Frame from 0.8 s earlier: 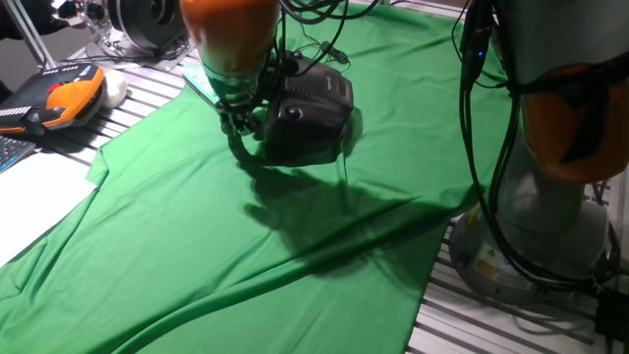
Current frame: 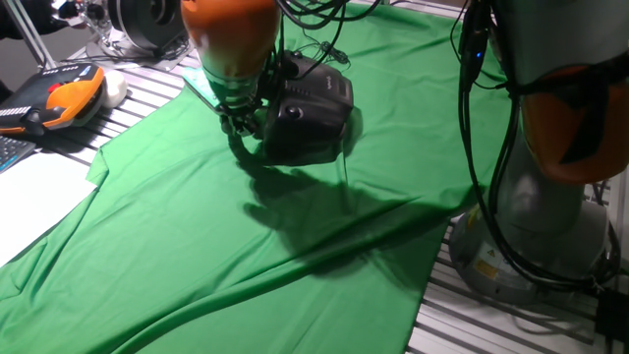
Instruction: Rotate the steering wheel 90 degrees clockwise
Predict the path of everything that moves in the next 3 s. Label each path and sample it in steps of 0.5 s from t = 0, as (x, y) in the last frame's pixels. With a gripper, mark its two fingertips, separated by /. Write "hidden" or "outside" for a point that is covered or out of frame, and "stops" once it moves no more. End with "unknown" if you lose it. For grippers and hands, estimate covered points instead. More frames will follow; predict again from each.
gripper: (225, 120)/(235, 130) (225, 120)/(235, 130) (220, 114)/(239, 134) (213, 113)/(230, 129) (215, 120)/(227, 128) (217, 131)/(217, 131) (216, 138)/(216, 138)

